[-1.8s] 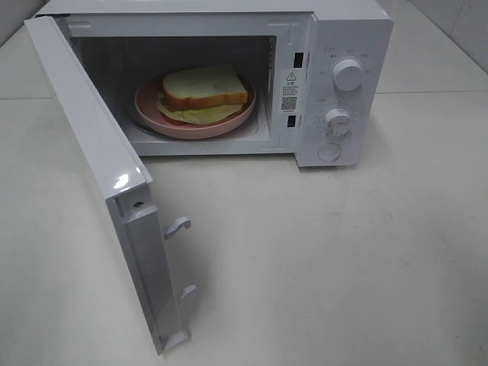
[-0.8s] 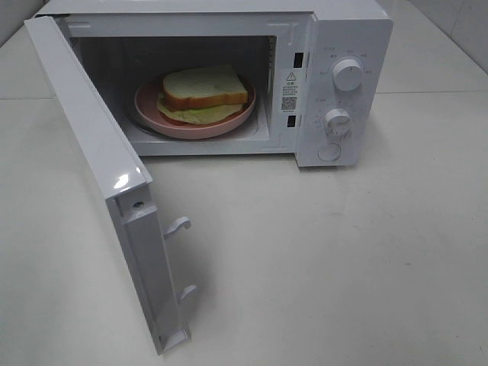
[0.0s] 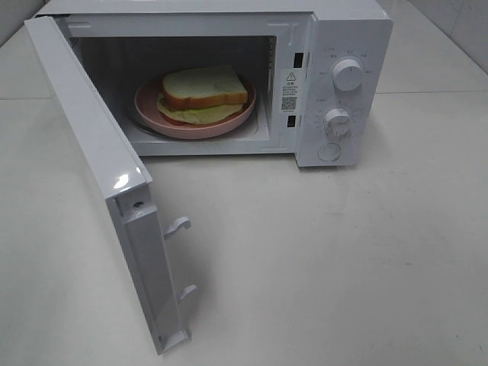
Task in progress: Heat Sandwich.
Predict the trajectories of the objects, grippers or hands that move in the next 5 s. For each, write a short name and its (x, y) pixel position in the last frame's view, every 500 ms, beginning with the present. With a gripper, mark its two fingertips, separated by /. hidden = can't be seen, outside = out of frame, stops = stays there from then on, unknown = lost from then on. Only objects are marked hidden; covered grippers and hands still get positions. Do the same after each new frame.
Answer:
white microwave door: (107, 174) (107, 174) (107, 174) (107, 174) (107, 174) (107, 174) (107, 174) (107, 174) (107, 174) (107, 174) (117, 169)

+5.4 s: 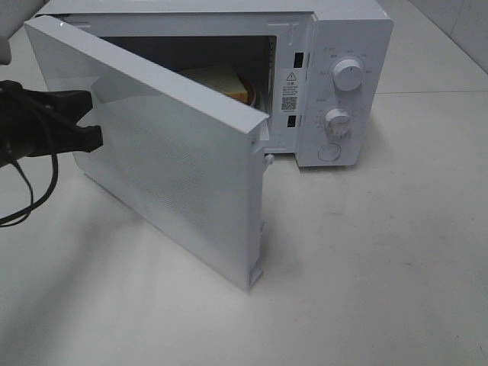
white microwave door: (156, 148) (183, 113) (181, 101) (180, 96) stops
left gripper: (88, 96)/(91, 103) (150, 79)/(153, 85) (210, 64)/(213, 70) (247, 62)/(250, 67) (266, 63)/(269, 68) (270, 65)/(274, 70) (261, 68)/(265, 73) (247, 76)/(252, 81) (248, 100)/(253, 108) (197, 142)/(201, 149) (119, 181)/(124, 188)

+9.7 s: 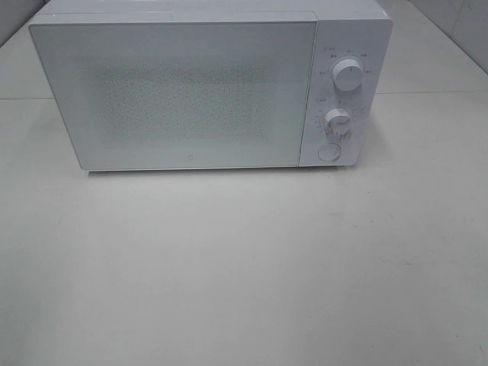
right gripper: outside outside outside outside outside (479, 72)/(483, 64) (457, 86)/(467, 78) (420, 113)/(447, 109) (383, 139)/(427, 140) (355, 150)/(408, 153) (339, 138)/(389, 140)

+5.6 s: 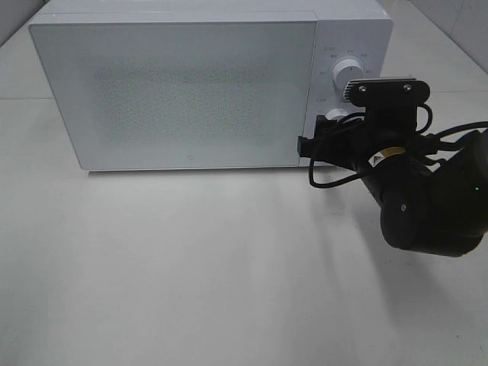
right gripper: (320, 123)/(366, 124) (322, 122)/(360, 123) (323, 122)/(353, 123) (324, 119)/(352, 125) (326, 115)/(350, 129) (331, 110)/(345, 134) (337, 107)/(339, 137) (341, 107)/(335, 137) (342, 107)/(334, 137) (340, 100)/(330, 144) (339, 96)/(329, 148)

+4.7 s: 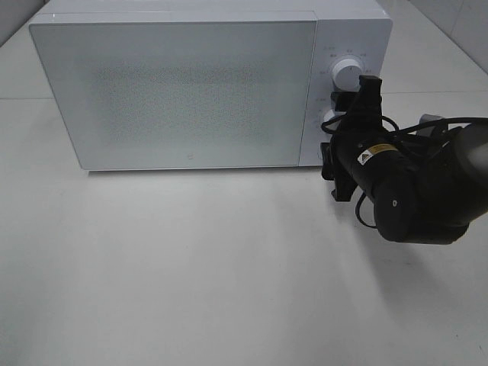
right gripper: (339, 96)/(328, 148) (339, 96)/(329, 148) (329, 107)/(328, 140) (313, 124)/(325, 125) (297, 141)/(322, 110) (331, 141)/(343, 114) (402, 158)/(403, 145) (474, 162)/(470, 148) outside outside outside

